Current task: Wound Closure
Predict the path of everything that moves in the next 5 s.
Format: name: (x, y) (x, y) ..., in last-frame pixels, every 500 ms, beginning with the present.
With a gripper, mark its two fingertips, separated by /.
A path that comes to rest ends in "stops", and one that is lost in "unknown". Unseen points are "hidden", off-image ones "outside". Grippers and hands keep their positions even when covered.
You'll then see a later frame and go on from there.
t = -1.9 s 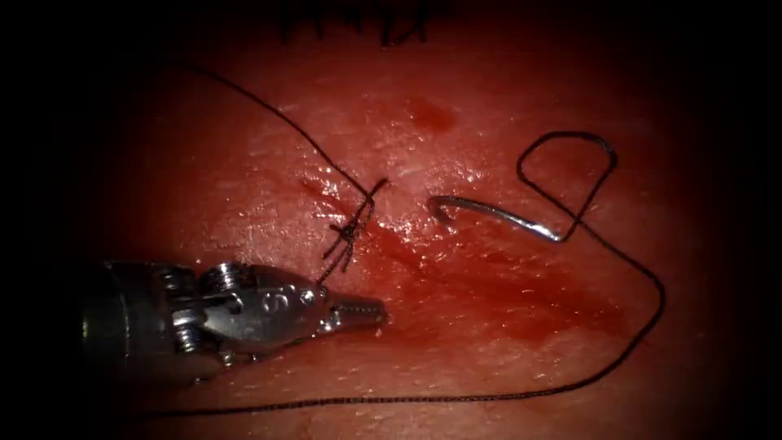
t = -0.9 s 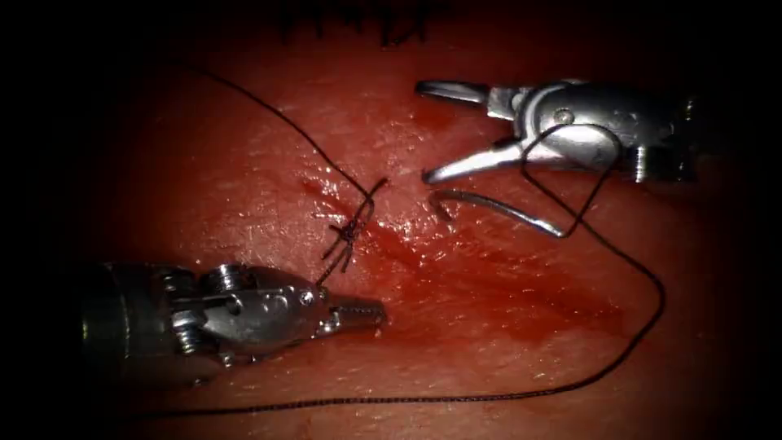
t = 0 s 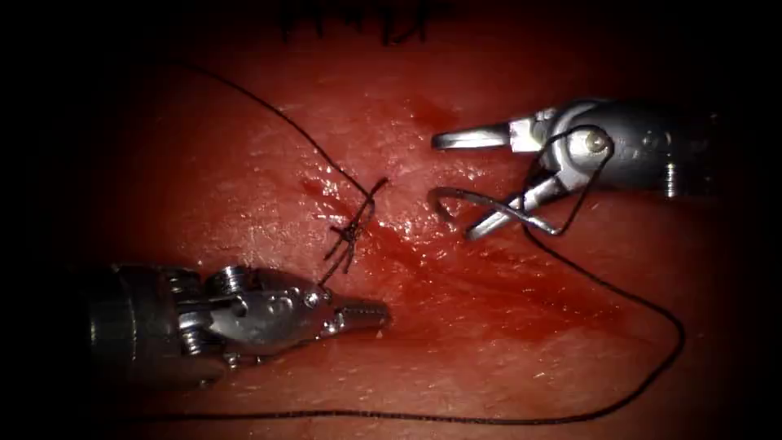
curved metal suture needle: (486, 205) (497, 197) (508, 189) (519, 181) (490, 186) (461, 192) (457, 197) (455, 200) (459, 199) (456, 228) (468, 211)
black suture thread: (539, 324) (539, 318) (539, 312) (539, 306) (515, 310) (491, 315) (495, 332) (498, 345) (499, 345) (491, 350) (491, 350)
right gripper: (433, 142)/(468, 236) (448, 142)/(469, 214) (463, 142)/(470, 193) (478, 142)/(472, 171) (494, 98)/(471, 161) (511, 55)/(470, 150) (487, 85)/(464, 184) (464, 110)/(455, 212) (445, 117)/(439, 214) (417, 157)/(418, 200) (453, 134)/(446, 164)

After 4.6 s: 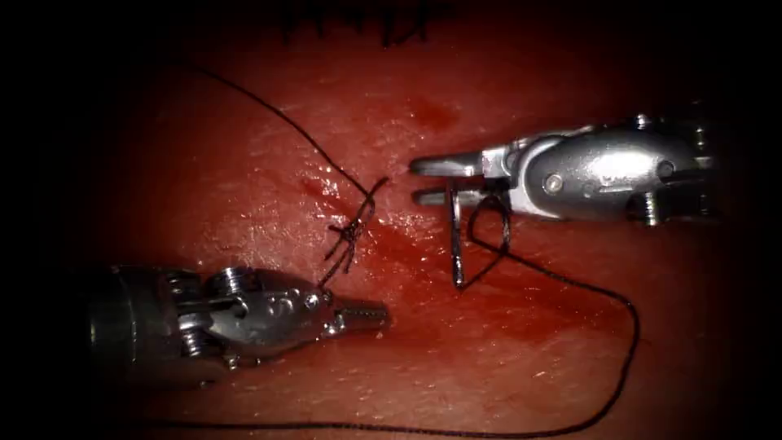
curved metal suture needle: (456, 235) (470, 205) (434, 236) (466, 210) (470, 198) (473, 181) (471, 183) (471, 198) (484, 202) (478, 224) (466, 225)
black suture thread: (489, 351) (491, 350) (483, 354) (494, 318) (499, 301) (501, 281) (495, 283) (493, 286) (503, 291) (503, 301) (500, 290)
left gripper: (390, 310)/(390, 323) (391, 309)/(391, 323) (389, 310)/(389, 324) (389, 309)/(389, 323) (411, 288)/(411, 301) (418, 285)/(418, 298) (398, 287)/(398, 301) (391, 287)/(391, 302) (390, 285)/(391, 301) (390, 286)/(391, 301) (393, 291)/(393, 308)
right gripper: (411, 166)/(413, 197) (463, 126)/(455, 155) (440, 161)/(430, 187) (459, 149)/(445, 169) (461, 143)/(448, 160) (462, 133)/(448, 148) (450, 145)/(439, 157) (439, 177)/(430, 186) (453, 186)/(445, 194) (447, 206)/(440, 213) (489, 181)/(475, 197)

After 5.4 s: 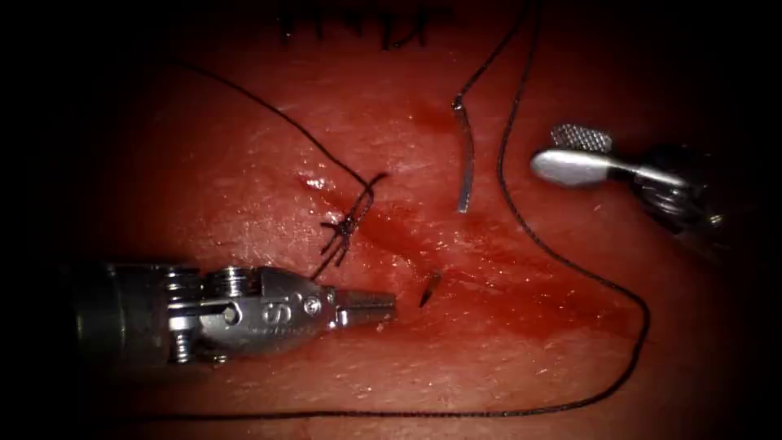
curved metal suture needle: (461, 208) (461, 203) (461, 200) (460, 199) (450, 225) (442, 251) (448, 232) (445, 231) (439, 241) (422, 282) (413, 270)
black suture thread: (500, 268) (497, 263) (497, 261) (496, 262) (498, 282) (501, 301) (501, 298) (502, 296) (501, 298) (493, 312) (473, 307)
left gripper: (395, 298)/(395, 315) (390, 297)/(390, 313) (391, 296)/(391, 313) (389, 297)/(390, 314) (388, 297)/(388, 315) (392, 289)/(390, 320) (421, 265)/(408, 343) (440, 265)/(433, 313) (450, 273)/(443, 305) (433, 311)/(424, 349) (425, 309)/(415, 351)
right gripper: (553, 133)/(532, 163) (582, 101)/(550, 166) (497, 96)/(463, 161) (454, 93)/(439, 121) (445, 130)/(436, 145) (457, 158)/(444, 178) (525, 144)/(501, 178) (514, 153)/(490, 192) (505, 171)/(484, 225) (490, 202)/(479, 234) (486, 209)/(477, 232)

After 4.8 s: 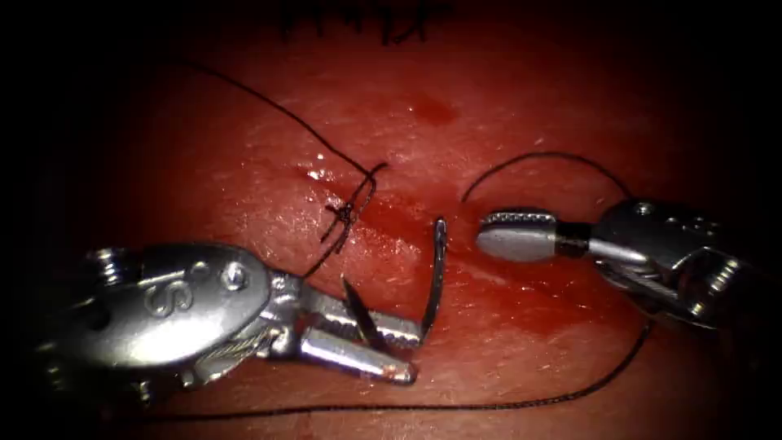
curved metal suture needle: (412, 307) (416, 216) (425, 158) (448, 218) (435, 222) (458, 213) (474, 198) (465, 191) (454, 189) (453, 189) (472, 175)
black suture thread: (489, 320) (449, 288) (419, 263) stops
left gripper: (423, 334)/(412, 375) (428, 273)/(420, 315) (437, 239)/(433, 280) (460, 298)/(457, 333) (453, 310)/(449, 345) (376, 203)/(391, 355) (358, 181)/(368, 283) (411, 233)/(408, 246) (447, 253)/(442, 261) (435, 238)/(430, 247) (415, 262)/(409, 270)
right gripper: (481, 220)/(477, 240) (493, 191)/(477, 222) (494, 170)/(469, 209) (454, 178)/(430, 208) (423, 180)/(411, 194) (448, 168)/(436, 181) (467, 138)/(456, 153) (463, 115)/(451, 132) (458, 104)/(444, 122) (459, 103)/(444, 122) (480, 81)/(467, 106)

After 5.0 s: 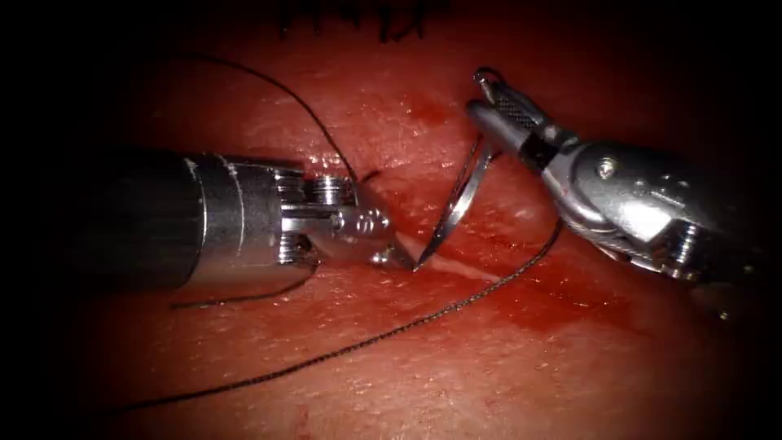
curved metal suture needle: (472, 175) (442, 193) (428, 215) (427, 220) (428, 219) (428, 218) (428, 216) (426, 219) (424, 222) (423, 225) (413, 227)
black suture thread: (424, 265) (420, 281) stops
left gripper: (415, 262)/(409, 270) (400, 272)/(394, 280) (385, 279)/(377, 300) (398, 340)/(394, 364) (393, 351)/(391, 372) (382, 346)/(380, 363) (371, 341)/(369, 354) (367, 340)/(364, 354) (362, 339)/(359, 353) (358, 339)/(354, 352) (353, 341)/(349, 354)
right gripper: (480, 81)/(467, 106) (444, 116)/(427, 138) (425, 143)/(411, 167) (427, 147)/(413, 171) (432, 142)/(417, 165) (436, 136)/(421, 158) (440, 131)/(425, 152) (437, 135)/(422, 156) (435, 139)/(419, 161) (433, 143)/(417, 165) (418, 146)/(406, 167)

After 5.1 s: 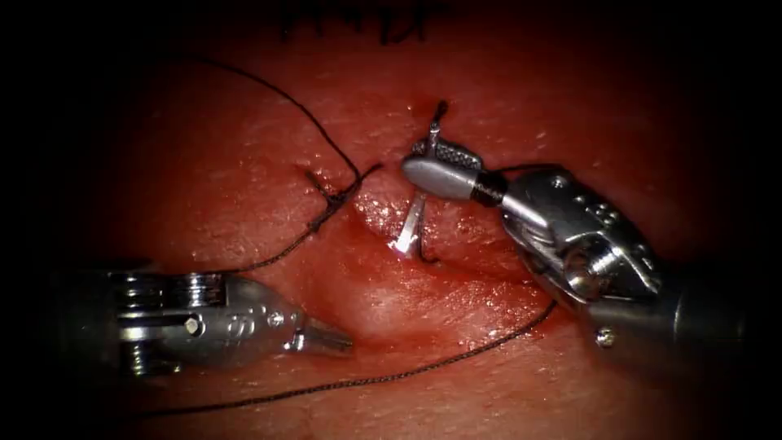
curved metal suture needle: (411, 227) (401, 227) (394, 229) (391, 235) (393, 244) (395, 253) (399, 250) (405, 239) (413, 229) (419, 225) (419, 225)
left gripper: (352, 341)/(348, 354) (353, 345)/(349, 358) (353, 350)/(348, 361) (349, 354)/(344, 364) (348, 351)/(343, 361) (347, 348)/(343, 358) (346, 343)/(341, 354) (343, 336)/(339, 348) (342, 332)/(338, 345) stops
right gripper: (415, 147)/(404, 167) (402, 153)/(391, 171) (390, 162)/(380, 176) (378, 179)/(370, 190) (371, 214)/(363, 225) (363, 248)/(356, 259) (377, 245)/(369, 261) (406, 218)/(395, 241) (423, 184)/(403, 225) (448, 155)/(418, 216) (485, 154)/(459, 214)

